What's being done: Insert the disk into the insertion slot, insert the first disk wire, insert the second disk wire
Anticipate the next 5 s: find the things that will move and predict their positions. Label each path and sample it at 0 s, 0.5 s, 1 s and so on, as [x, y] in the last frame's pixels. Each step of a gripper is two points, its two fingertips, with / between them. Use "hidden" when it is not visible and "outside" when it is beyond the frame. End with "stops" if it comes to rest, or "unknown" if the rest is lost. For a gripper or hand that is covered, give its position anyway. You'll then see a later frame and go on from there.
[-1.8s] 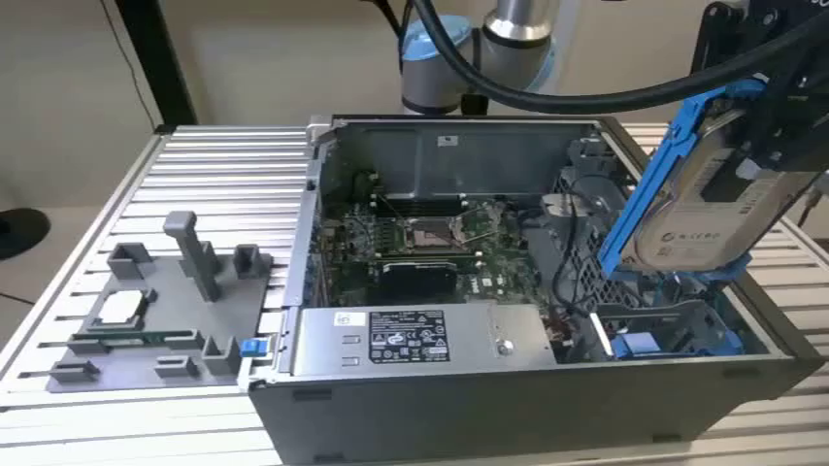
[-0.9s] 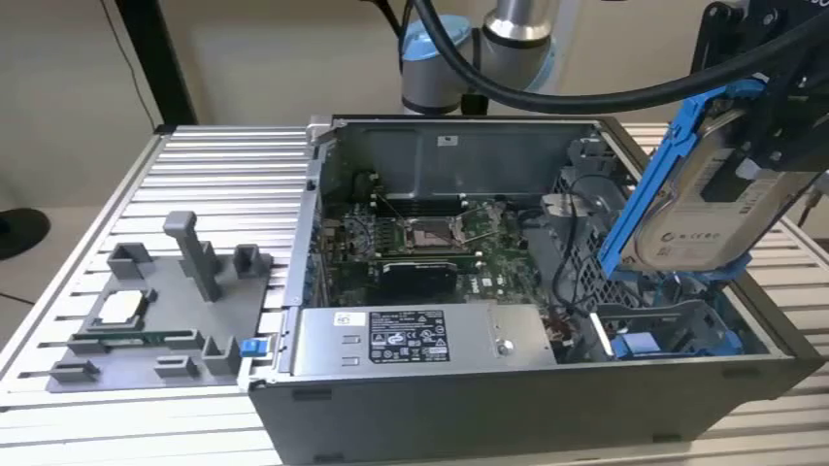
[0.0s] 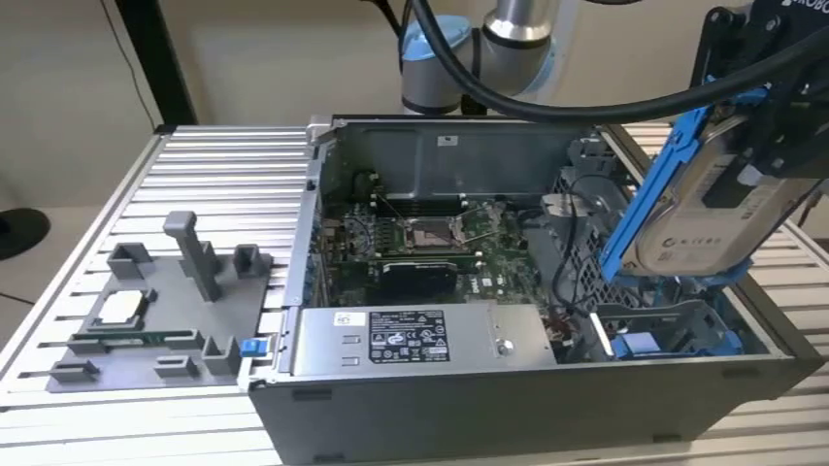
hard disk in blue caddy: [716, 197] [718, 208] [722, 218] [728, 228] [725, 237] [723, 245] [721, 250] [718, 253] [717, 255] [714, 257] [711, 260]
gripper: [707, 192]/[707, 192] [707, 203]/[707, 203] [712, 213]/[712, 213] [716, 222]/[716, 222] [713, 231]/[713, 231] [710, 239]/[710, 239] [708, 245]/[708, 245] [705, 248]/[705, 248] [704, 249]/[704, 249] [701, 252]/[701, 252] [698, 254]/[698, 254]

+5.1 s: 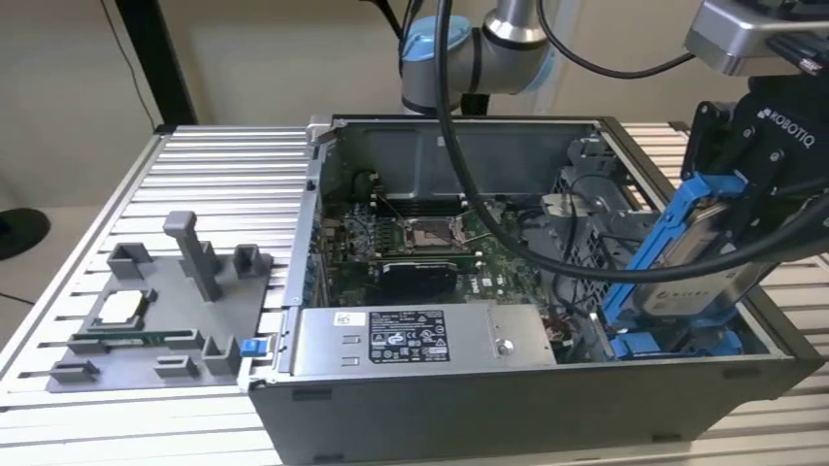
hard disk in blue caddy: [710, 260] [707, 263] [706, 267] [706, 271] [702, 276] [697, 283] [694, 288] [692, 292] [690, 295] [689, 299] [688, 302]
gripper: [697, 255]/[697, 255] [692, 257]/[692, 257] [693, 260]/[693, 260] [692, 266]/[692, 266] [688, 272]/[688, 272] [682, 279]/[682, 279] [677, 286]/[677, 286] [676, 287]/[676, 287] [659, 239]/[713, 323] stops

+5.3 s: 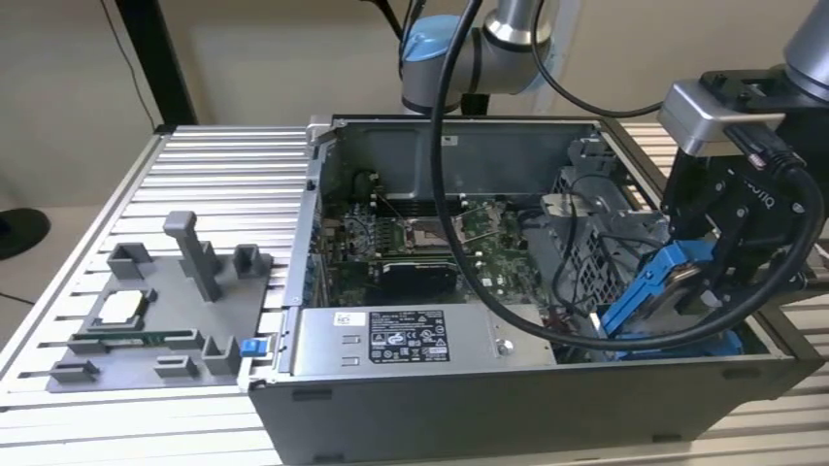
hard disk in blue caddy: [688, 304] [685, 303] [682, 302] [679, 300] [676, 299] [675, 299] [675, 298] [671, 304] [651, 335] [642, 347] [642, 347]
gripper: [675, 285]/[678, 289] [677, 285]/[677, 285] [678, 281]/[678, 281] [671, 278]/[671, 278] [664, 281]/[664, 281] [663, 282]/[663, 282] [663, 281]/[663, 281] [662, 281]/[662, 281] [652, 233]/[693, 317] [652, 232]/[694, 316] [658, 221]/[700, 305]

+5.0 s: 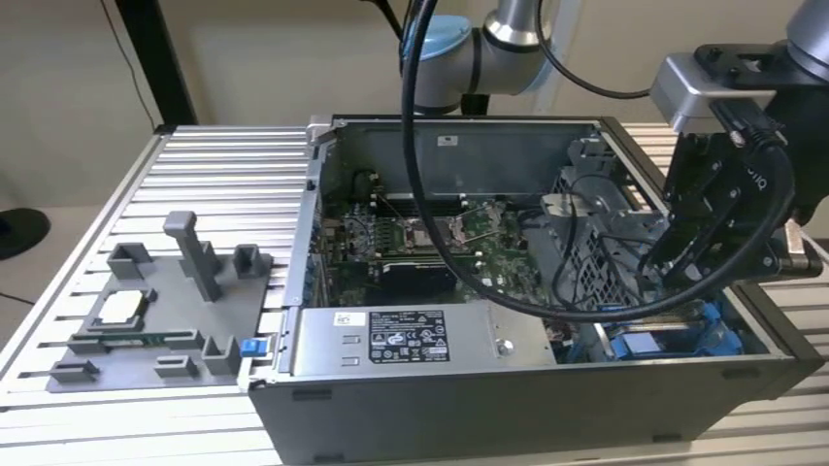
gripper: [658, 221]/[700, 305] [659, 215]/[701, 300] [667, 214]/[710, 298] [670, 209]/[713, 293] [665, 206]/[706, 288] [660, 205]/[701, 286] [656, 206]/[699, 286] [669, 251]/[669, 251] [670, 251]/[670, 251] [670, 254]/[670, 254] [674, 262]/[674, 262]

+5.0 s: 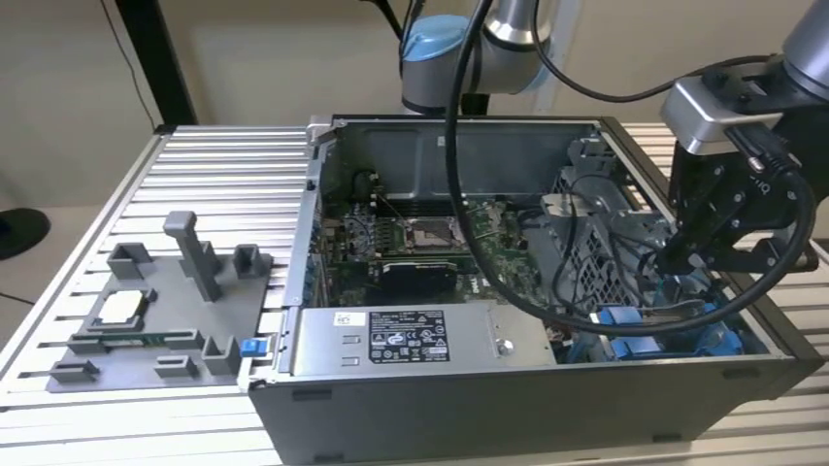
gripper: [674, 262]/[674, 262] [677, 268]/[677, 268] [678, 272]/[678, 272] [678, 277]/[678, 277] [677, 283]/[677, 283] [677, 287]/[677, 287] [676, 289]/[676, 289] [682, 290]/[682, 290] stops

